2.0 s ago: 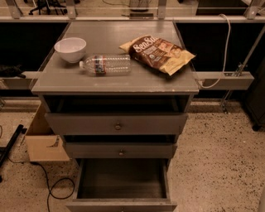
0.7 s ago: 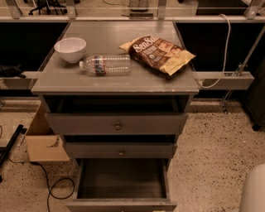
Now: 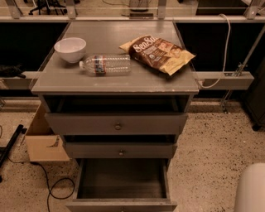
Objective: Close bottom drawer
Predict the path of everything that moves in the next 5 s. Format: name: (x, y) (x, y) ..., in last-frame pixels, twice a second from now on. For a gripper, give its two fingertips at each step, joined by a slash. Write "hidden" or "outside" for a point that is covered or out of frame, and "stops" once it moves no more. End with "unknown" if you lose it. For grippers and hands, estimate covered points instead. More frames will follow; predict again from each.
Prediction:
gray wooden drawer with knob: (122, 185) (122, 185) (122, 185) (122, 185) (122, 185) (122, 185) (122, 181) (122, 176) stops
robot gripper with yellow fingers: outside outside outside outside (147, 210)/(149, 210) (146, 210)/(148, 210) (146, 204)/(147, 207) (146, 196)/(146, 200) (146, 195)/(145, 200) (145, 200)/(145, 204) (143, 207)/(144, 210)

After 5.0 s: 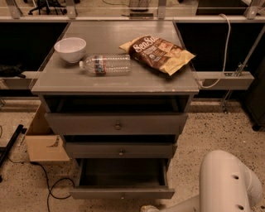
gray wooden drawer with knob: (123, 175) (123, 175) (123, 175) (122, 173) (122, 169) (123, 167) (123, 167) (123, 162) (123, 158) stops
robot gripper with yellow fingers: (143, 207)/(144, 210) (141, 203)/(142, 207) (141, 198)/(142, 202) (144, 194)/(144, 198) (144, 189)/(144, 193) (144, 186)/(144, 190) (144, 186)/(144, 190) (143, 178)/(143, 182) (142, 170)/(142, 175) (142, 172)/(142, 177) (142, 179)/(142, 183)

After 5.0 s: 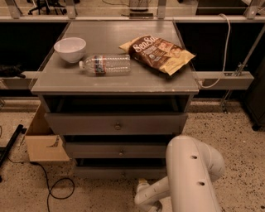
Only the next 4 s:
robot gripper with yellow fingers: (142, 179)/(142, 183) (140, 181)/(141, 185) (140, 178)/(140, 182) (140, 172)/(140, 176) (140, 169)/(140, 173) (140, 169)/(140, 173) (140, 168)/(140, 172) (140, 168)/(140, 172) (141, 166)/(141, 171)

